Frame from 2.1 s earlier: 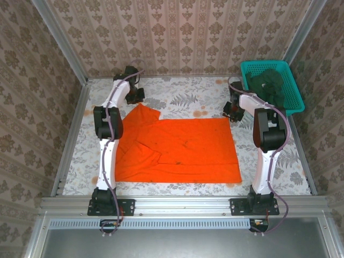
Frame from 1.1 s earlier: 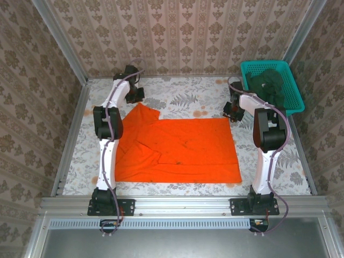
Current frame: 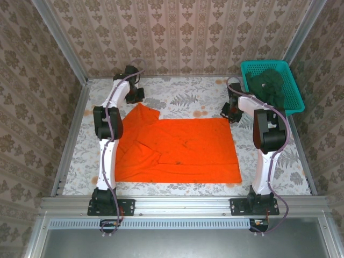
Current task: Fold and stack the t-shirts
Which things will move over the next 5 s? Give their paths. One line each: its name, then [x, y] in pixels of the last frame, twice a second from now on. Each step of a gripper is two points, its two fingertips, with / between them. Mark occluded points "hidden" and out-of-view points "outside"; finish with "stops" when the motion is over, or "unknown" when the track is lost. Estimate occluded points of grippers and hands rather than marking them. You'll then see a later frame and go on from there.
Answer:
orange t-shirt: [173, 149] [173, 148] [172, 148] [172, 154] [173, 159] [173, 159] [173, 158] [174, 158] [173, 154] stops
robot's left gripper: [139, 102]/[139, 102] [138, 99]/[138, 99] [135, 99]/[135, 99] [129, 117]/[129, 117] [121, 138]/[121, 137] [102, 147]/[113, 141] [107, 141]/[117, 136] [119, 135]/[121, 135] [109, 133]/[111, 132] [99, 120]/[108, 116] [128, 130]/[132, 128]
robot's right gripper: [226, 118]/[227, 119] [226, 116]/[227, 117] [231, 118]/[231, 119] [234, 133]/[234, 134] [234, 141]/[235, 142] [238, 142]/[243, 147] [217, 137]/[222, 140] [215, 134]/[219, 137] [217, 131]/[222, 135] [218, 122]/[225, 129] [177, 127]/[183, 130]

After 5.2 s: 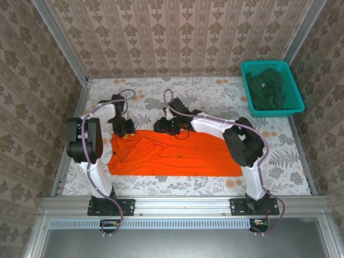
robot's left gripper: [129, 137]/[133, 135] [127, 137]/[131, 136] [127, 137]/[131, 135] [127, 137]/[131, 135] [127, 137]/[131, 135] [127, 137]/[132, 135] [127, 137]/[132, 135] [129, 136]/[134, 134] [128, 136]/[134, 134] [127, 136]/[133, 134] [124, 131]/[132, 129]
robot's right gripper: [155, 130]/[162, 131] [138, 134]/[144, 134] [140, 139]/[143, 139] [139, 141]/[145, 140] [143, 141]/[143, 141] [146, 144]/[146, 144] [156, 159]/[159, 157] [149, 144]/[152, 144] [138, 149]/[140, 149] [145, 160]/[147, 160] [167, 136]/[172, 138]

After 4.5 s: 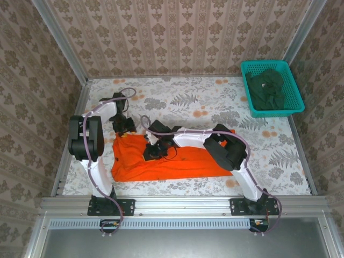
orange t-shirt: [177, 155] [177, 155] [177, 155] [177, 151] [179, 137] [180, 128] [178, 127] [170, 127] [160, 127] [154, 127] [154, 127]
robot's left gripper: [127, 136]/[133, 134] [124, 131]/[132, 128] [131, 143]/[138, 141] [132, 150]/[140, 147] [144, 110]/[152, 108] [159, 93]/[169, 88] [136, 92]/[150, 86] [111, 132]/[125, 123] [111, 136]/[124, 126] [118, 137]/[131, 130] [128, 173]/[136, 169]
robot's right gripper: [145, 160]/[147, 160] [168, 136]/[173, 137] [215, 136]/[220, 139] [218, 141]/[224, 145] [221, 139]/[228, 143] [202, 154]/[210, 156] [191, 162]/[198, 162] [167, 161]/[174, 162] [131, 163]/[140, 163] [151, 152]/[161, 152] [176, 169]/[185, 170]

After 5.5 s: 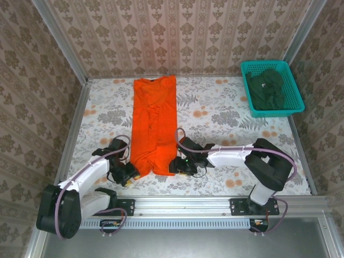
orange t-shirt: [154, 127] [154, 127] [155, 128] [156, 129] [159, 126] [158, 118] [158, 115] [158, 113] [158, 113] [158, 114] [158, 125]
robot's left gripper: [131, 182]/[137, 178] [132, 181]/[136, 177] [134, 179]/[134, 179] [135, 179]/[135, 179] [139, 168]/[139, 168] [138, 132]/[138, 132] [138, 121]/[138, 121] [135, 114]/[138, 111] [135, 117]/[140, 113] [148, 141]/[152, 139] [147, 157]/[151, 156]
robot's right gripper: [171, 171]/[179, 173] [172, 172]/[176, 173] [174, 173]/[174, 173] [182, 178]/[182, 178] [185, 175]/[185, 175] [180, 130]/[181, 131] [177, 118]/[177, 119] [179, 114]/[183, 118] [186, 119]/[189, 123] [176, 138]/[178, 139] [180, 152]/[181, 153]

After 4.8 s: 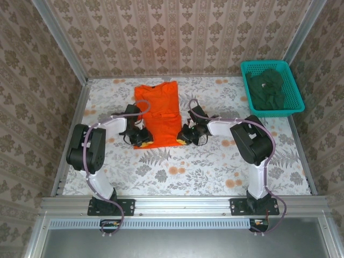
orange t-shirt: [157, 116] [160, 133] [162, 137] [162, 137] [162, 137] [162, 137] [162, 137] [162, 137] [162, 137] [166, 142] [172, 147]
robot's left gripper: [147, 145]/[151, 143] [142, 167]/[149, 165] [149, 150]/[155, 147] [149, 143]/[156, 138] [153, 138]/[160, 135] [138, 155]/[145, 151] [136, 180]/[142, 175] [138, 175]/[141, 171] [139, 173]/[139, 173] [141, 170]/[141, 170] [147, 181]/[147, 181]
robot's right gripper: [178, 141]/[179, 142] [181, 163]/[184, 164] [175, 150]/[178, 151] [171, 139]/[174, 140] [173, 130]/[177, 132] [187, 147]/[195, 151] [187, 168]/[194, 170] [184, 166]/[191, 168] [188, 167]/[188, 167] [190, 167]/[191, 167] [198, 184]/[198, 184]

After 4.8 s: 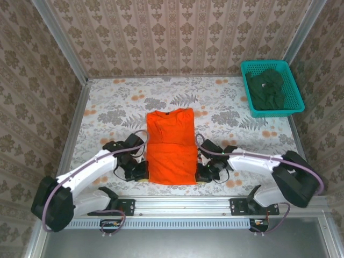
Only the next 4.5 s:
orange t-shirt: [171, 148] [174, 147] [173, 138] [171, 130] [171, 130] [171, 133] [169, 146] [169, 151] stops
robot's left gripper: [147, 179]/[147, 179] [146, 172]/[146, 172] [149, 134]/[149, 134] [148, 109]/[150, 107] [143, 103]/[148, 97] [162, 138]/[166, 136] [158, 159]/[163, 157] [146, 138]/[155, 133] [143, 141]/[151, 136] [143, 140]/[143, 140]
robot's right gripper: [197, 181]/[197, 182] [201, 177]/[202, 177] [192, 140]/[193, 140] [190, 115]/[192, 116] [196, 108]/[201, 113] [183, 143]/[185, 145] [184, 157]/[186, 158] [183, 134]/[191, 138] [181, 125]/[189, 126] [187, 128]/[188, 128]

